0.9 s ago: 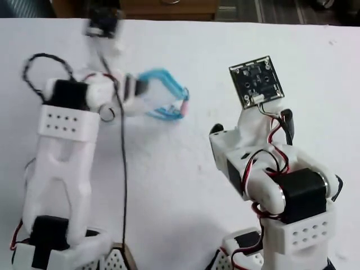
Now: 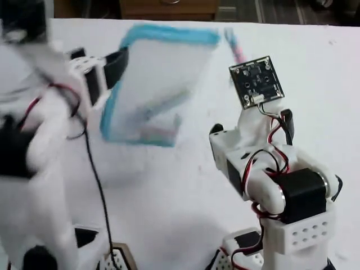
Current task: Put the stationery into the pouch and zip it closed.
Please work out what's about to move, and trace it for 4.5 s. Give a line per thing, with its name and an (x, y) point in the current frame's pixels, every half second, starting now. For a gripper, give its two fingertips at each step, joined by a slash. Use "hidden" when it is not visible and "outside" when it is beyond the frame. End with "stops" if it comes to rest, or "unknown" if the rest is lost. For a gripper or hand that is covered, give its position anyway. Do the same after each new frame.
translucent pouch with blue zipper: (156, 88) (110, 126) (97, 127) (84, 127) (80, 127) stops
left gripper: (128, 52)/(126, 48) (126, 80)/(124, 76) (98, 85)/(89, 83) (70, 91)/(54, 91) (64, 115)/(56, 115) (83, 141)/(79, 140) (96, 157)/(92, 156) (98, 161)/(94, 159) stops
right gripper: (218, 125)/(287, 110) (218, 125)/(287, 111) (219, 127)/(283, 113) (219, 128)/(279, 115) (219, 146)/(239, 142) (216, 158)/(220, 157) (211, 171)/(215, 170) (214, 181)/(217, 180) (217, 187)/(220, 186) (217, 186)/(220, 185)

